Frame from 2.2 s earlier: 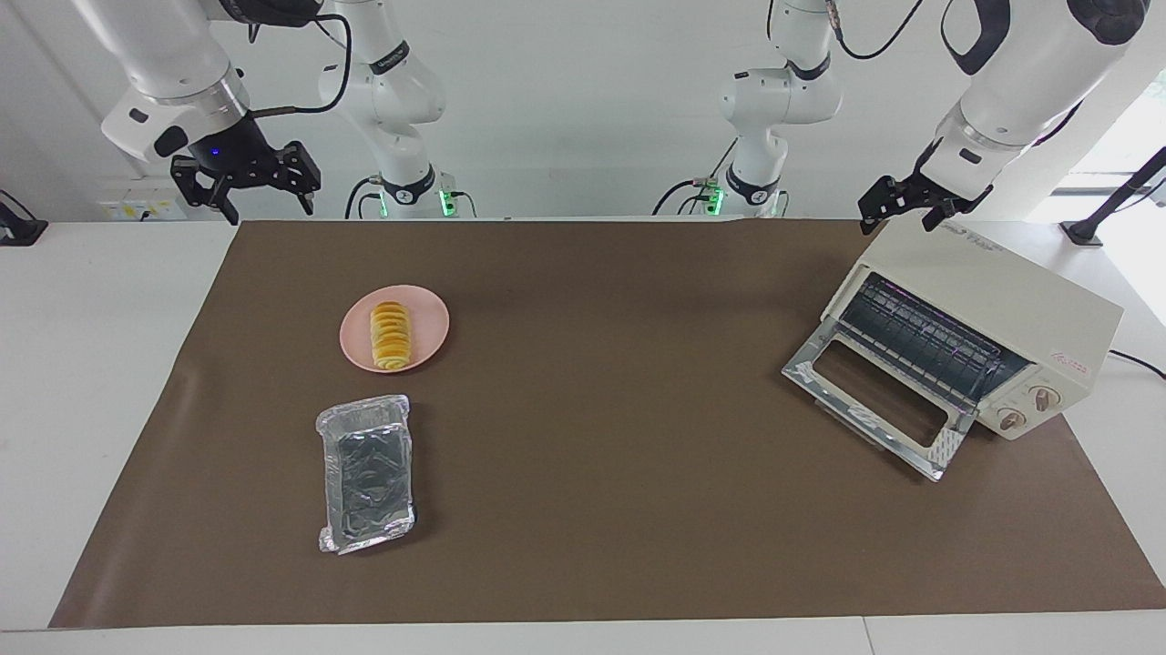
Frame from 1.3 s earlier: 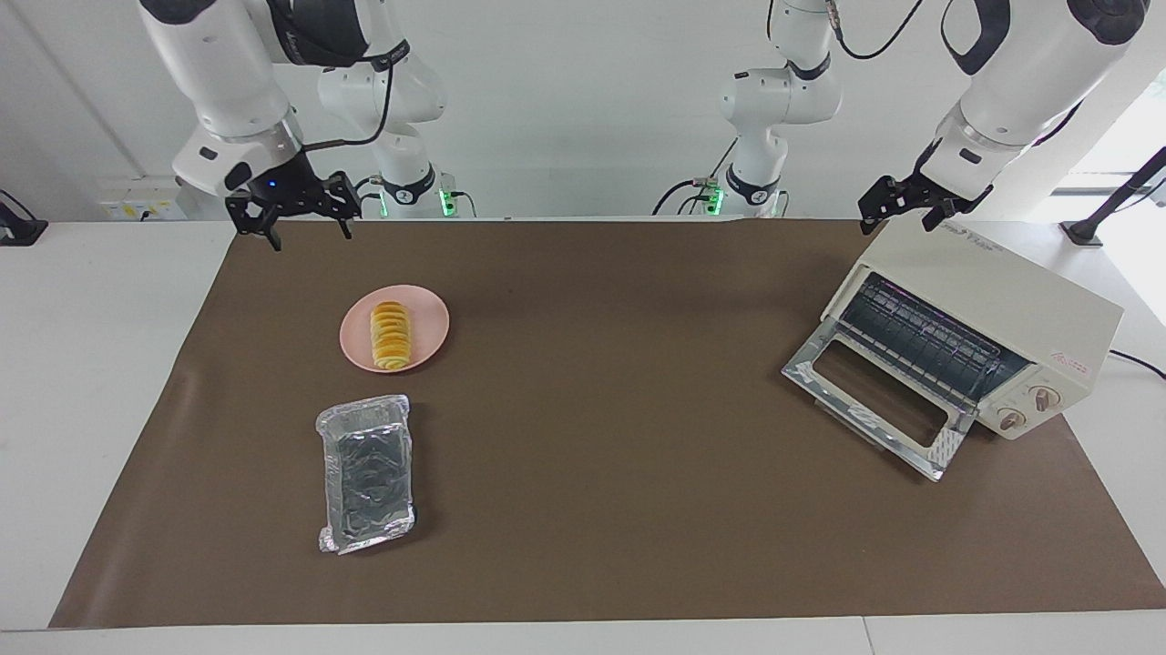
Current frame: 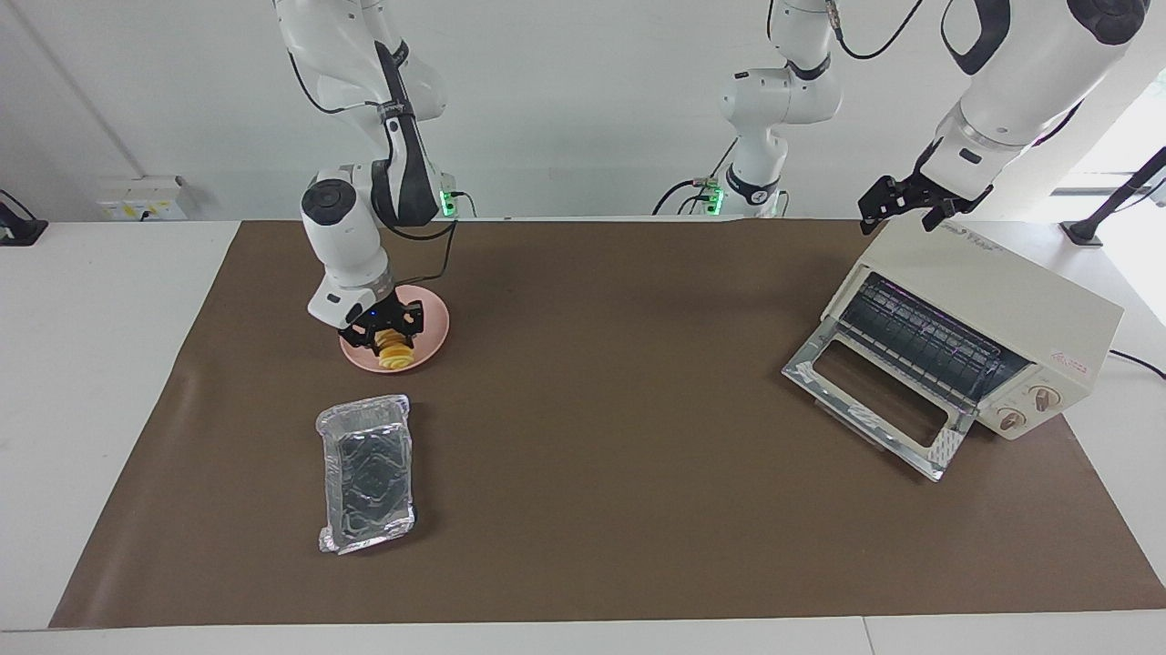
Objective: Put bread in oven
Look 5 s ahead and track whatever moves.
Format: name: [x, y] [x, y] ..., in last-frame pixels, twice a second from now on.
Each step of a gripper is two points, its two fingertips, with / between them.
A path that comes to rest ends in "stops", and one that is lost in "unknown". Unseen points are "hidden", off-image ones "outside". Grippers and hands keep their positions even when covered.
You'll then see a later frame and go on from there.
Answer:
yellow ridged bread: [390, 335] [391, 336] [375, 336] [368, 418] [380, 472] [377, 468] [377, 468] [382, 456] [419, 420] [542, 394] [633, 373]
aluminium foil tray: [366, 473] [366, 473] [366, 473] [366, 473] [366, 472] [364, 468] [364, 468] [370, 456] [409, 420] [536, 391] [629, 368]
robot's right gripper: [376, 353]/[409, 346] [388, 352]/[396, 350] [358, 355]/[367, 353] [355, 447]/[365, 445] [372, 493]/[382, 491] [336, 480]/[384, 468] [281, 507]/[338, 489] [317, 508]/[336, 501] [362, 441]/[363, 440] [552, 381]/[553, 381] [593, 390]/[594, 390]

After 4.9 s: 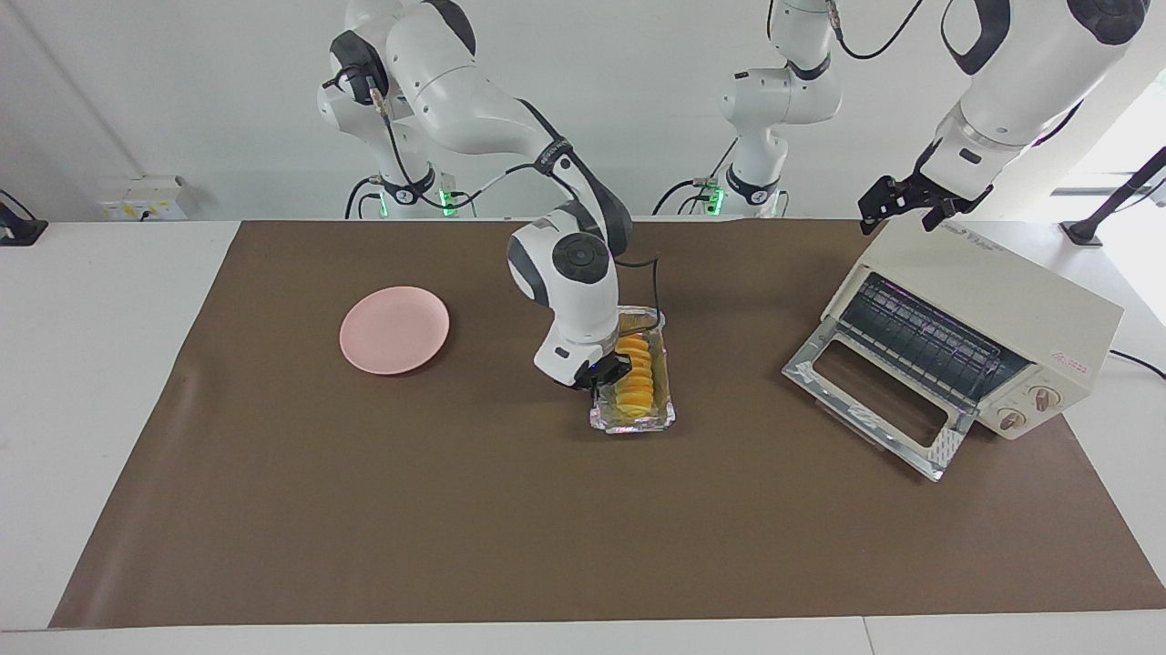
robot's left gripper: [870, 229]/[927, 225] [870, 229]/[927, 225] [870, 229]/[927, 225] [870, 229]/[927, 225] [867, 230]/[926, 226] [761, 249]/[823, 252] [605, 341]/[661, 336] [567, 359]/[617, 356] [559, 356]/[603, 354] [571, 357]/[595, 356] [599, 365]/[600, 365]
robot's right gripper: [591, 396]/[592, 395] [573, 373]/[594, 373] [430, 356]/[492, 354] [315, 286]/[383, 279] [289, 229]/[357, 225] [264, 228]/[331, 227] [252, 208]/[320, 207] [253, 217]/[322, 210] [252, 220]/[321, 212] stops

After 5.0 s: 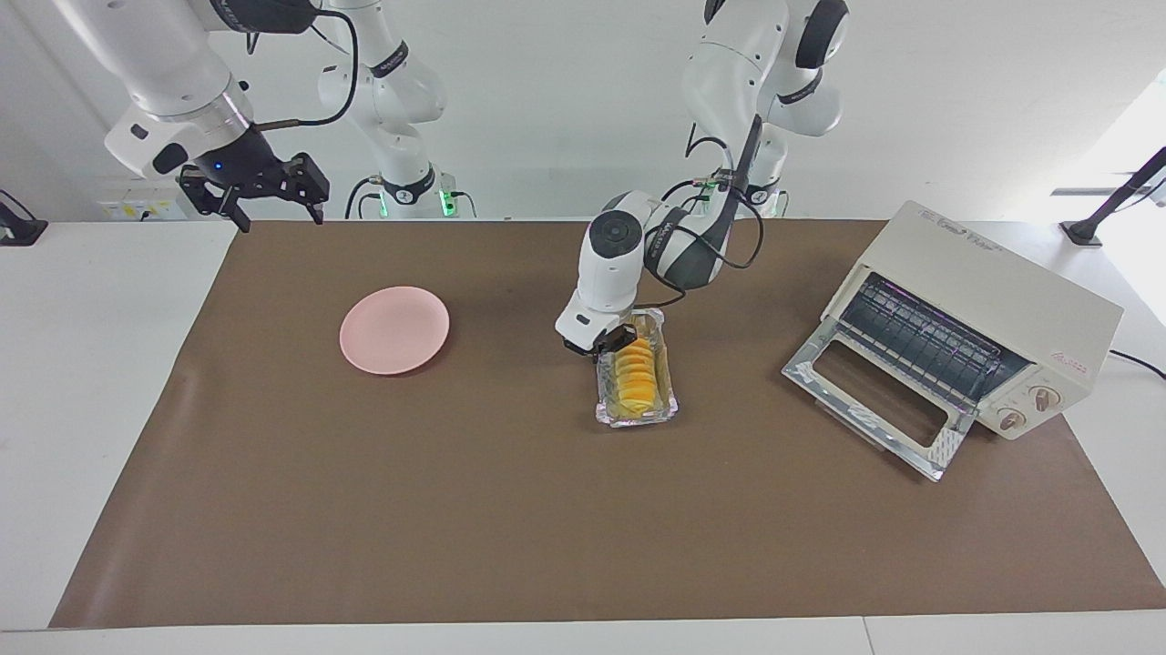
yellow ridged bread: [636, 373] [718, 382] [858, 389] [896, 379] [931, 364] [926, 357] [924, 350] stops
aluminium foil tray: [632, 368] [720, 377] [860, 382] [898, 373] [939, 361] [933, 353] [930, 347] stops
robot's left gripper: [600, 365]/[601, 365] [668, 373]/[669, 372] [809, 395]/[810, 394] [868, 389]/[868, 388] [899, 382]/[900, 381] [891, 373]/[891, 372] [889, 365]/[890, 364] [888, 359]/[889, 359] [888, 361]/[893, 354] [897, 378]/[922, 346] [881, 369]/[918, 336]

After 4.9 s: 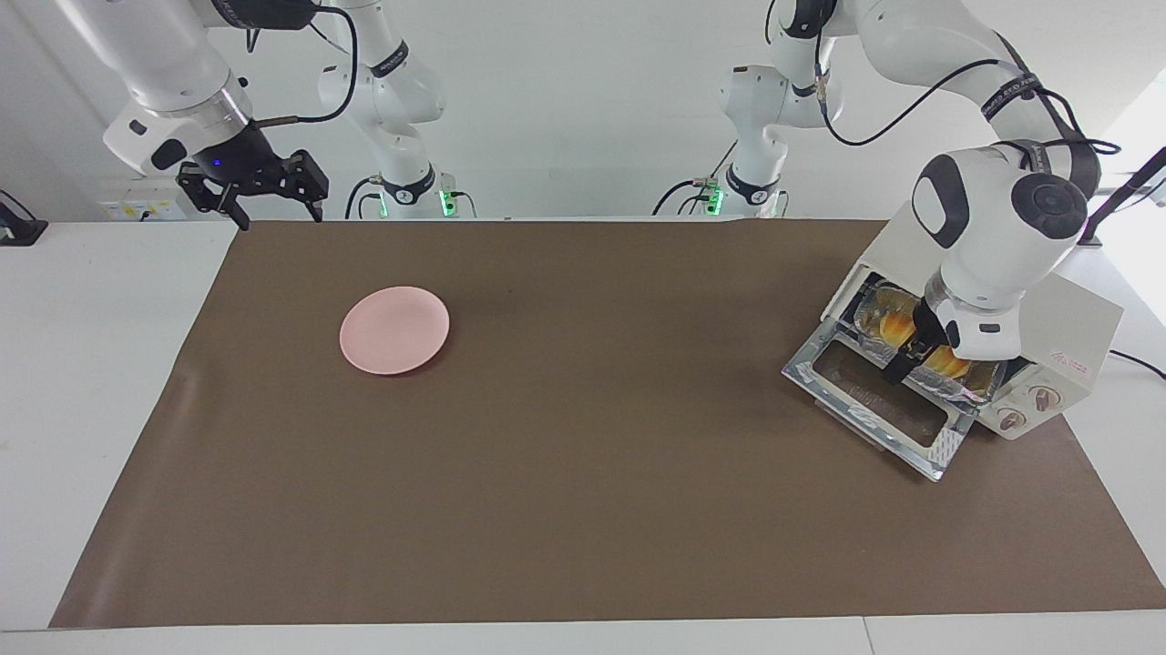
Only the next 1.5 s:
robot's left gripper: [885, 375]/[920, 341] [888, 302]/[944, 285] [884, 227]/[944, 222] [860, 228]/[921, 226]

